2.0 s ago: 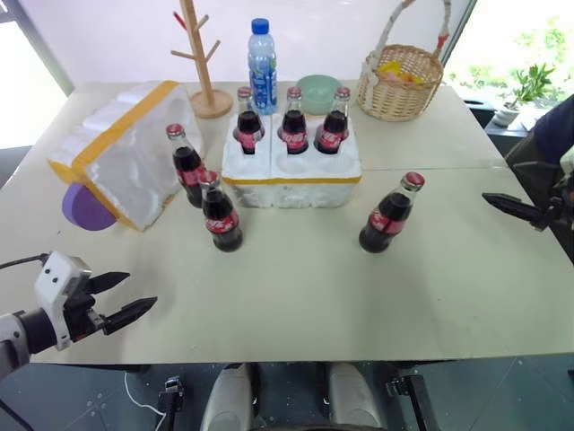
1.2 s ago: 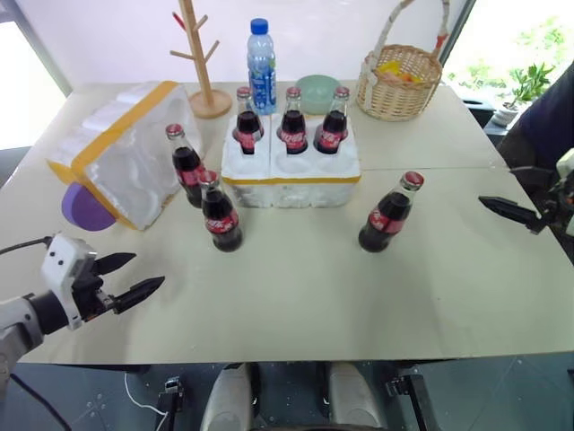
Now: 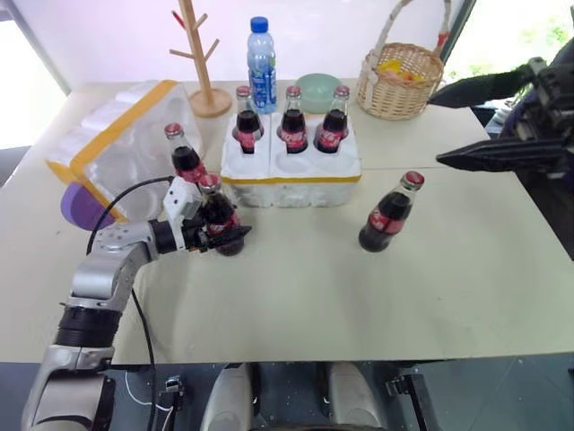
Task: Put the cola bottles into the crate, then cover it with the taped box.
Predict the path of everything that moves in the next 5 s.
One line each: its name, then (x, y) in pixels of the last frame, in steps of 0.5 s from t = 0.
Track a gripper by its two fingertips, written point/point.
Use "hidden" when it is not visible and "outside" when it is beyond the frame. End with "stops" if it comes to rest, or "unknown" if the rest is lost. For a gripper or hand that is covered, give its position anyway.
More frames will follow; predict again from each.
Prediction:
glass cola bottle: (222, 217) (249, 186) (296, 108) (312, 135) (308, 143) (306, 147) stops
glass cola bottle: (188, 169) (198, 165) (200, 164) (205, 162) (203, 162) (202, 163) (202, 163) (206, 157) (220, 128) (250, 125) (256, 145)
glass cola bottle: (389, 215) (398, 215) (400, 216) (405, 217) (401, 215) stops
white foam box with yellow tape: (128, 153) (137, 147) (138, 147) (143, 145) (142, 146) stops
left gripper: (229, 207)/(252, 228) (257, 179)/(283, 202) (304, 105)/(328, 118) (305, 140)/(326, 154) (240, 157)/(266, 173) (185, 159)/(218, 177) (198, 148)/(223, 163) (205, 141)/(224, 153) (223, 111)/(241, 126) (250, 112)/(271, 126) (259, 137)/(289, 153)
right gripper: (426, 101)/(435, 159) (421, 109)/(424, 162) (421, 113)/(416, 164) (420, 116)/(410, 163) (414, 124)/(404, 168) (410, 128)/(401, 171) (407, 131)/(400, 175) (408, 130)/(399, 174) (410, 131)/(400, 175) (413, 131)/(400, 173) (417, 136)/(402, 178)

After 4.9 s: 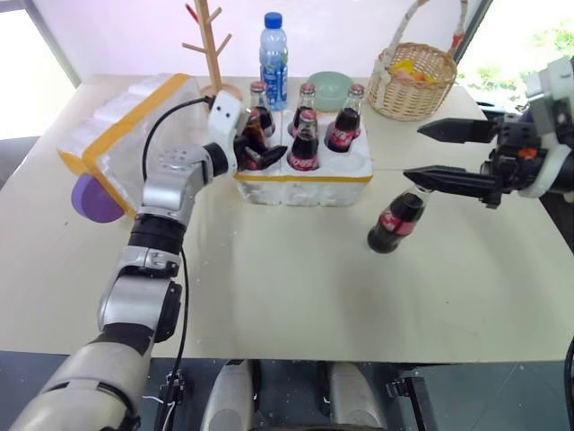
glass cola bottle: (306, 147) (306, 147) (306, 147) (306, 147) (303, 147) (300, 146) (300, 146) (300, 146) (294, 146) (290, 146) (295, 146)
glass cola bottle: (256, 145) (257, 145) (258, 146) (259, 146) (255, 146) (251, 146) (251, 146) (251, 146) (245, 147) (240, 148) (246, 147)
glass cola bottle: (399, 215) (399, 215) (399, 215) (399, 215) (391, 166) (382, 118) (355, 111) (343, 148) (336, 145) (334, 145) (339, 146)
white foam box with yellow tape: (137, 146) (139, 147) (140, 147) (141, 147) (137, 147) (133, 147) (133, 147) (133, 147) (126, 149) (121, 151) (129, 147)
left gripper: (257, 134)/(288, 147) (271, 149)/(294, 174) (286, 165)/(300, 201) (298, 178)/(305, 222) (276, 177)/(287, 217) (254, 177)/(270, 213) (250, 174)/(268, 210) (248, 173)/(266, 208) (154, 181)/(179, 218) (3, 198)/(32, 237) (62, 176)/(84, 205)
right gripper: (417, 130)/(403, 173) (419, 161)/(399, 195) (421, 192)/(396, 216) (417, 215)/(388, 233) (397, 168)/(370, 187) (377, 121)/(351, 141) (354, 113)/(330, 129) (349, 138)/(326, 160) (436, 118)/(417, 152) (444, 79)/(439, 131) (441, 92)/(435, 151)

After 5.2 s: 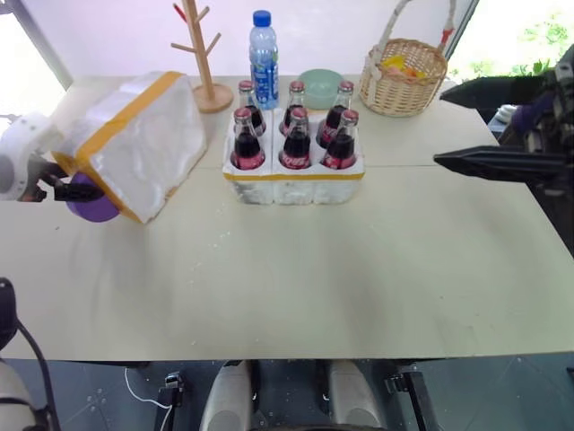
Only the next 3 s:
white foam box with yellow tape: (133, 145) (145, 139) (198, 94) (274, 47) (298, 54) (305, 72) (307, 119)
left gripper: (86, 167)/(104, 192) (82, 169)/(96, 188) (118, 116)/(130, 134) (175, 50)/(183, 68) (195, 51)/(203, 72) (203, 73)/(210, 94) (217, 114)/(222, 135)
right gripper: (439, 97)/(433, 159) (444, 101)/(432, 160) (444, 117)/(430, 171) (443, 144)/(426, 190) (451, 156)/(429, 198) (446, 161)/(425, 202) (446, 161)/(423, 200)

